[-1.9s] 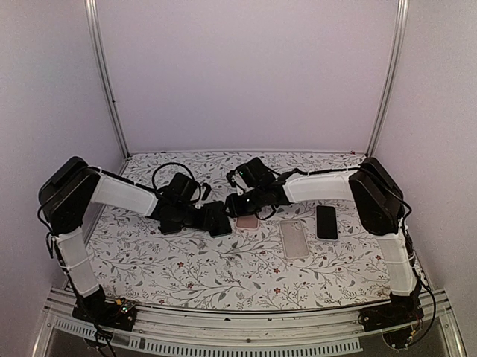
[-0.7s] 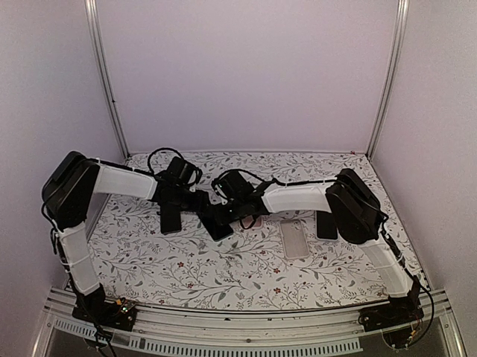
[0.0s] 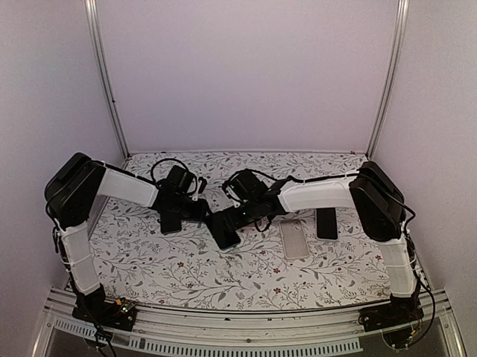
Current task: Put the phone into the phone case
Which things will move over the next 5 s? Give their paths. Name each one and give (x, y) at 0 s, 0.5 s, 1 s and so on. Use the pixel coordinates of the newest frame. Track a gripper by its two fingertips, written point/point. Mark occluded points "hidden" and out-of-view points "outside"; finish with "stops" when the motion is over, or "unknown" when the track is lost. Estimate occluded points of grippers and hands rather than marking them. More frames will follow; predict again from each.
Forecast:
black phone with teal edge: (222, 230) (230, 237) (235, 241) (235, 242) (246, 250) (246, 250) (246, 250) (245, 249) (267, 229) (293, 226) (294, 233)
robot's left gripper: (206, 216)/(212, 217) (211, 233)/(217, 233) (213, 229)/(218, 229) (220, 225)/(226, 226) (228, 236)/(233, 236) (222, 232)/(229, 234) (214, 226)/(222, 228) (211, 223)/(219, 225) (209, 221)/(217, 223) stops
robot's right gripper: (225, 222)/(240, 216) (227, 234)/(249, 224) (224, 242)/(245, 229) (234, 255)/(257, 239) (229, 252)/(250, 237) (236, 258)/(255, 241) (236, 257)/(252, 243) (238, 256)/(253, 242) (270, 226)/(291, 220) (280, 223)/(302, 222) (284, 234)/(305, 233)

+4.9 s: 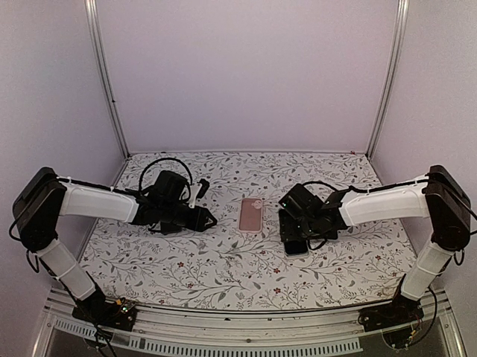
black phone with teal edge: (294, 232) (294, 235) (296, 237) (298, 237) (298, 237) (295, 237) (292, 239) (291, 241) (288, 243) (288, 243) (282, 244)
clear whitish phone case: (294, 239) (294, 239) (296, 239) (298, 239) (298, 239) (295, 239) (292, 242) (291, 243) (289, 244) (289, 245) (282, 245)
robot's left gripper: (208, 221)/(216, 222) (208, 221)/(216, 223) (208, 222)/(216, 223) (208, 222)/(216, 224) (208, 222)/(216, 224) (207, 222)/(215, 224) (244, 221)/(256, 221) (267, 224)/(278, 221) (274, 228)/(280, 225) (275, 228)/(278, 227) (272, 225)/(274, 227)
robot's right gripper: (282, 231)/(304, 230) (283, 236)/(304, 234) (280, 237)/(308, 235) (284, 240)/(313, 236) (283, 243)/(311, 238) (283, 242)/(304, 238) (280, 245)/(300, 240) (279, 247)/(299, 241) (277, 248)/(295, 242) (274, 249)/(297, 241) (271, 240)/(288, 228)

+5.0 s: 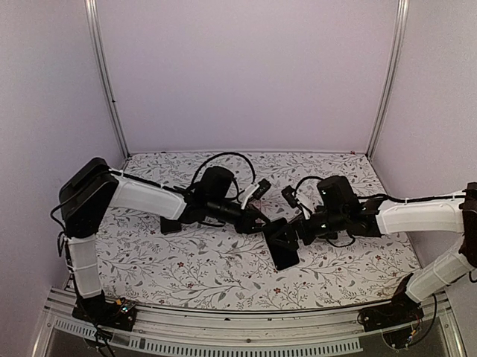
black phone with teal edge: (281, 244) (277, 248) (275, 251) (268, 206) (270, 192) (269, 191) (270, 193) (270, 202) (271, 208) (269, 202) (267, 198)
clear whitish phone case: (281, 245) (277, 247) (275, 250) (268, 206) (270, 192) (269, 191) (270, 193) (270, 202) (271, 208) (269, 202) (267, 198)
robot's left gripper: (271, 225)/(273, 228) (271, 229)/(271, 234) (269, 229)/(270, 237) (249, 199)/(253, 227) (254, 208)/(254, 212) (258, 209)/(260, 218) (265, 214)/(265, 217) (258, 223)/(259, 225) (258, 228)/(259, 230) (259, 224)/(260, 227) (260, 220)/(261, 225)
robot's right gripper: (271, 240)/(287, 227) (277, 248)/(280, 240) (276, 249)/(276, 247) (270, 207)/(269, 204) (270, 193)/(269, 190) (270, 192)/(269, 189) (272, 199)/(268, 183) (275, 199)/(268, 170) (268, 195)/(267, 192) (272, 211)/(266, 180) (270, 199)/(270, 196)

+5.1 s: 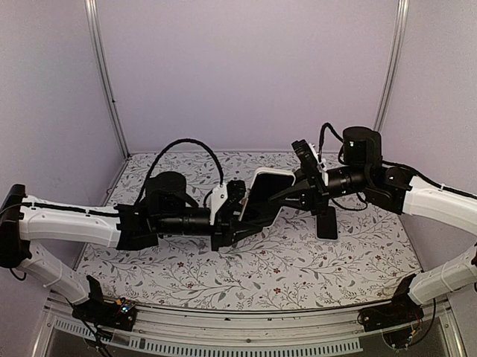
black phone with teal edge: (267, 198) (267, 202) (266, 204) (264, 195) (274, 192) (293, 200) (302, 219) stops
clear whitish phone case: (267, 198) (267, 202) (266, 204) (264, 195) (274, 192) (293, 200) (302, 219) stops
robot's left gripper: (259, 217)/(262, 229) (260, 195)/(262, 202) (258, 201)/(259, 204) (255, 190)/(257, 193) (245, 176)/(256, 197) (206, 179)/(231, 188) (191, 199)/(216, 204) (190, 201)/(215, 205) (159, 209)/(186, 208) (153, 219)/(180, 217) (164, 218)/(184, 216)
robot's right gripper: (270, 199)/(269, 196) (271, 203)/(270, 199) (271, 209)/(266, 185) (265, 206)/(263, 198) (272, 197)/(272, 196) (299, 207)/(300, 208) (304, 222)/(309, 226) (307, 217)/(316, 220) (258, 195)/(276, 194) (255, 213)/(266, 210) (259, 215)/(266, 213)

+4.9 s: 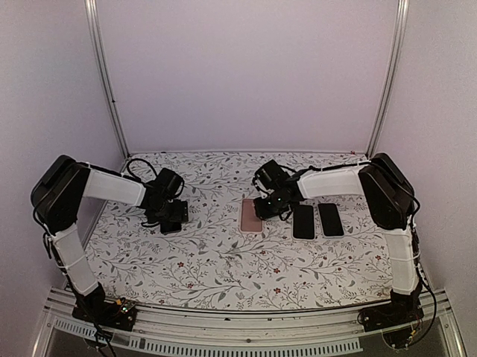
black phone: (171, 218) (183, 219) (191, 219) (196, 221) (210, 225) (224, 229) (231, 231) (230, 231) (233, 239) (247, 258) (257, 267)
pink phone case: (251, 216) (259, 221) (270, 232) (275, 237) stops
robot's left gripper: (161, 218)/(185, 216) (173, 225)/(185, 224) (187, 232)/(200, 232) (169, 204)/(189, 204) (176, 207)/(191, 207) (200, 224)/(213, 226) (190, 212)/(207, 215) (173, 210)/(192, 210) (172, 212)/(192, 212) stops
robot's right gripper: (258, 214)/(265, 212) (266, 223)/(270, 221) (284, 236)/(288, 233) (266, 212)/(275, 207) (259, 213)/(268, 208) (249, 220)/(260, 213) (227, 227)/(240, 207) (219, 239)/(227, 219) (221, 247)/(229, 230) (241, 276)/(251, 256) (248, 278)/(260, 256)

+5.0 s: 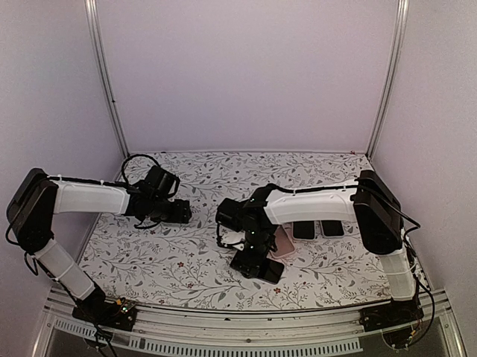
black phone: (257, 267) (253, 258) (259, 234) (276, 225) (276, 230) (277, 232) (278, 234) (279, 236) (279, 237) (275, 237) (274, 237)
robot's right gripper: (248, 277)/(260, 256) (247, 275)/(257, 257) (245, 221)/(264, 210) (265, 222)/(286, 218) (265, 226)/(286, 221) (266, 229)/(286, 222) (265, 234)/(285, 226) (267, 240)/(291, 231) (269, 246)/(294, 236) (266, 246)/(287, 237) (266, 245)/(285, 237)

